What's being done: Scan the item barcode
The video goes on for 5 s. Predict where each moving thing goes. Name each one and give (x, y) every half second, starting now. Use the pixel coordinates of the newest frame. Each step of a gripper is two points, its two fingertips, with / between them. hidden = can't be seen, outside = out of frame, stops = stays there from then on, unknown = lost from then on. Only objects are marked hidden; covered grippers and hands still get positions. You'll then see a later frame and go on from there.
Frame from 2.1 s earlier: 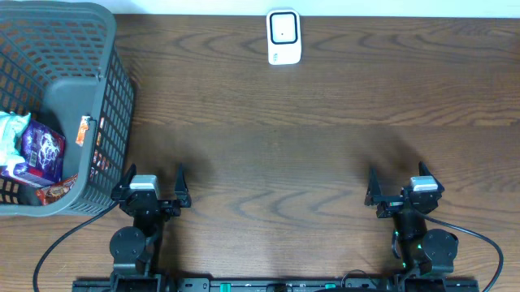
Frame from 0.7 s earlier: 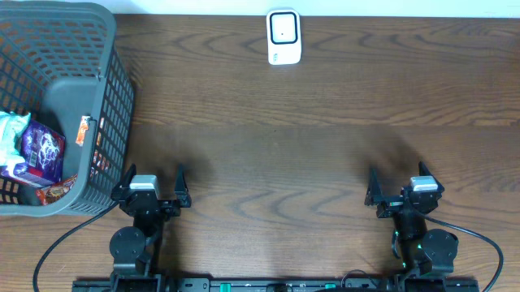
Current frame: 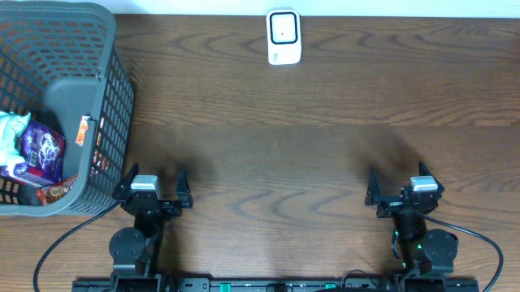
teal packet: (9, 140) (9, 140) (9, 140) hidden hidden hidden hidden hidden (66, 125) (101, 154) (101, 154)
red candy bar: (70, 182) (70, 182) (70, 182) (70, 182) (70, 182) (70, 182) (70, 182) (70, 182) (69, 182) (59, 182) (59, 182)
robot's left gripper: (138, 163)/(182, 165) (170, 166)/(211, 205) (40, 83)/(106, 70) outside/(24, 74) outside/(14, 102) outside/(31, 119) outside/(29, 133) (18, 143)/(20, 142) (19, 72)/(21, 71) (20, 73)/(68, 52) (0, 131)/(46, 116)

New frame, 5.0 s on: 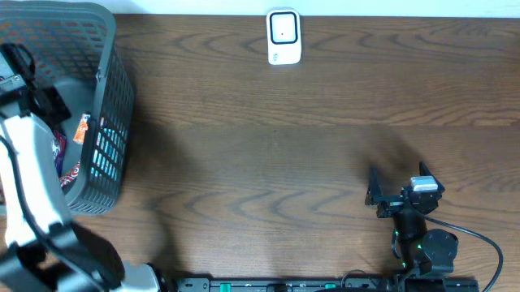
purple packet: (40, 151) (40, 151) (28, 124) (87, 74) (186, 66) (266, 125) (260, 123) stops
robot's left gripper: (1, 127)/(47, 112) (26, 143)/(44, 138) (30, 137)/(32, 137) outside (206, 70)/(208, 69) (252, 116)/(264, 112) (192, 55)/(230, 40) outside/(19, 76) (40, 176)/(59, 140) (60, 187)/(64, 151) (68, 178)/(69, 167)

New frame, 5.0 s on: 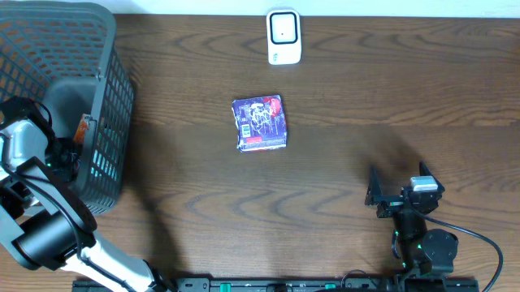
teal packet: (101, 154) (101, 154) (101, 154) (101, 154) (101, 154) (101, 154) (101, 154) (101, 154) (99, 155) (68, 127) (42, 92)
red candy bar: (59, 182) (50, 151) (104, 92) (262, 89) (290, 105) (302, 117) (310, 124) stops
robot's left gripper: (68, 178)/(69, 167) (53, 150)/(53, 148) (59, 74)/(60, 73) (271, 95)/(272, 95) (296, 121)/(315, 123) (239, 60)/(270, 60) outside/(17, 81) (40, 150)/(63, 123) (89, 164)/(113, 142) (98, 152)/(100, 150) (25, 80)/(28, 77)

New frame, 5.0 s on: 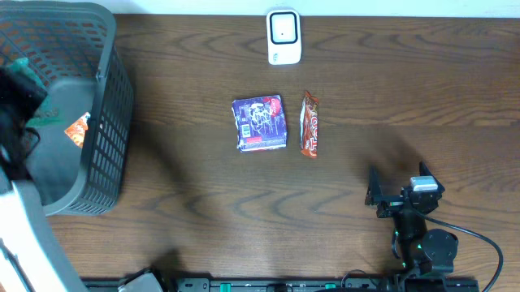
teal packet: (32, 93) (168, 83) (263, 107) (297, 117) stops
red candy bar: (310, 124) (310, 124) (310, 124) (319, 122) stops
small orange packet: (80, 130) hidden (80, 130) (80, 130) hidden (80, 130) (80, 130) (83, 120) (88, 105) (97, 98) (106, 94)
robot's left gripper: (23, 82)/(26, 79) (202, 69)/(206, 69) (284, 92)/(287, 92) (287, 99)/(309, 95) (95, 24)/(123, 10) (24, 105)/(44, 83) (57, 129)/(74, 110) (73, 137)/(82, 126) (86, 108)/(86, 107) (19, 42)/(20, 41) (20, 61)/(51, 34)

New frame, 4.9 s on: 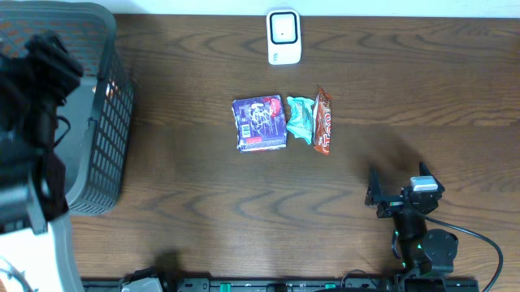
small orange packet: (106, 92) (111, 105) (111, 105) (111, 106) (110, 108) (105, 113) (45, 73) (166, 58) (270, 98) (298, 138) (304, 172)
robot's left gripper: (29, 57)/(57, 34) (21, 85)/(52, 54) (60, 101)/(88, 77) (84, 118)/(108, 99) (95, 118)/(113, 105) (100, 115)/(101, 114) (34, 83)/(35, 82) (156, 48)/(157, 48) (275, 98)/(276, 98) (271, 118)/(303, 121) (167, 101)/(209, 87)

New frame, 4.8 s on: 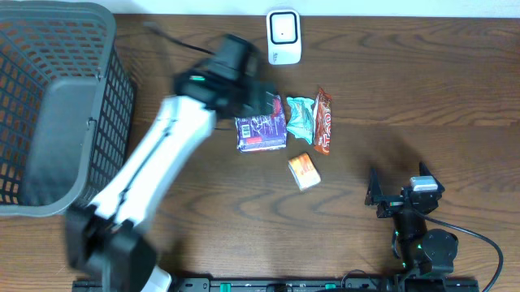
robot's left gripper: (225, 102)/(264, 98) (148, 117)/(189, 99) stops
robot's right gripper: (373, 168)/(417, 164) (365, 167)/(408, 157) (375, 195)/(409, 158) (357, 136)/(395, 116) (334, 135)/(357, 127) (341, 124)/(371, 130) (315, 131)/(344, 135) (308, 101)/(345, 98) (321, 97)/(345, 99) (322, 123)/(331, 124) (321, 118)/(321, 118)

